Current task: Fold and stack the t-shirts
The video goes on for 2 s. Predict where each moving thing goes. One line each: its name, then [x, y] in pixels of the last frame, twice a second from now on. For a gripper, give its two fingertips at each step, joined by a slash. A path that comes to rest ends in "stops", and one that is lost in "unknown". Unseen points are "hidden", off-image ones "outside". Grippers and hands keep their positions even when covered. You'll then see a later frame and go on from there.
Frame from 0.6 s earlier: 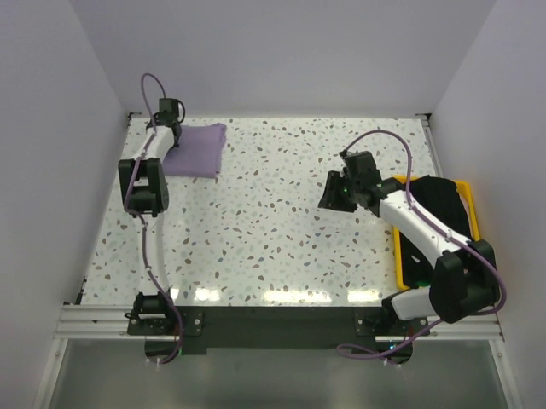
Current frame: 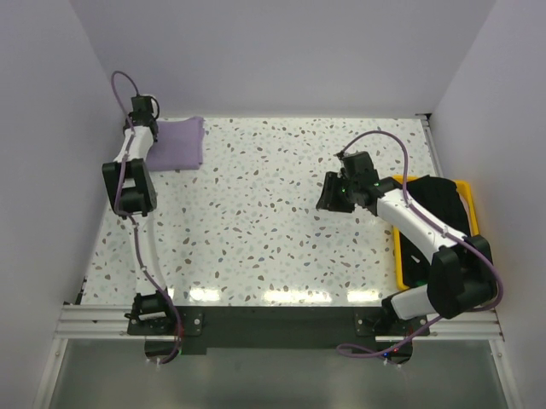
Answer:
robot's left gripper: [142, 140]/[142, 140] [139, 136]/[142, 136] [130, 126]/[149, 125] [179, 146]/[203, 142] [203, 192]/[228, 194]
robot's right gripper: [317, 207]/[328, 208] [316, 207]/[327, 208] [311, 204]/[330, 207] [318, 197]/[338, 200] [333, 207]/[355, 211]

